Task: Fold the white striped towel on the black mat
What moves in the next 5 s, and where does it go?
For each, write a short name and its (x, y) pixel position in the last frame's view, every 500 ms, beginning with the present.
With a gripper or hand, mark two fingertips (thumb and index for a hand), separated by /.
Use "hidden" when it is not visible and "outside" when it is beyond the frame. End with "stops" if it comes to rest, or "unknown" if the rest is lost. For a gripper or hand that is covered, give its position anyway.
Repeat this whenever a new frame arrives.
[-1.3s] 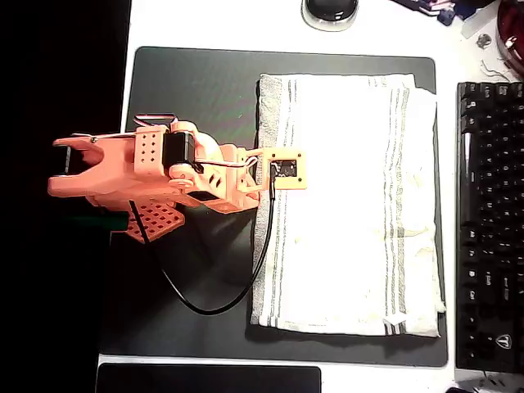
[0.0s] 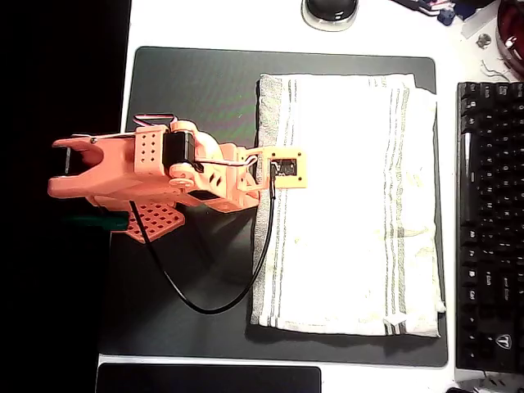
orange robot gripper: (258, 202)/(258, 196) (261, 182)/(260, 176) (264, 161)/(263, 156) (270, 138)/(268, 132) (288, 104)/(284, 95) (304, 77)/(299, 67) (313, 84)/(307, 68) (322, 91)/(315, 70) (328, 94)/(319, 72) (331, 95)/(322, 73) (328, 84)/(323, 74)
human hand: outside outside outside outside outside (6, 328)/(16, 302) (28, 330)/(45, 299) (50, 332)/(75, 296) (64, 331)/(93, 294) (73, 327)/(102, 293) (73, 327)/(102, 294)

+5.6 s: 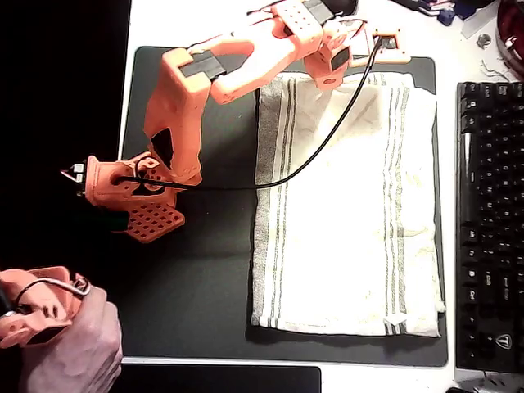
white striped towel: (347, 205) (348, 211) (348, 218) (348, 229) (347, 254) (345, 270) stops
orange robot gripper: (327, 78)/(323, 72) (336, 107)/(334, 101) (345, 136)/(344, 130) (350, 177)/(350, 171) (334, 265)/(337, 259) (320, 322)/(324, 315) (316, 298)/(321, 279) (310, 245)/(316, 220) (301, 219)/(306, 202) (302, 219)/(306, 202) (304, 210)/(305, 195)

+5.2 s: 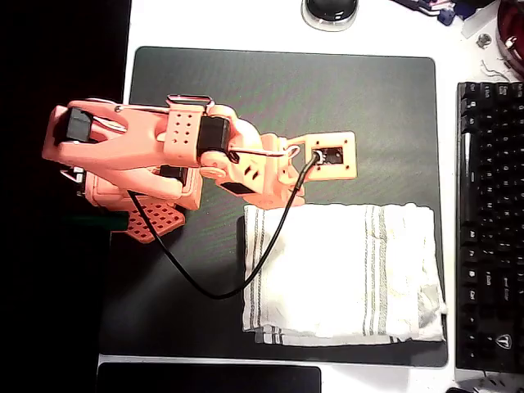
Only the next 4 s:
orange robot gripper: (305, 203)/(304, 190) (291, 200)/(290, 189) (283, 205)/(282, 196) (278, 204)/(277, 196) (268, 205)/(267, 199) (264, 205)/(264, 199) (261, 205)/(261, 200) stops

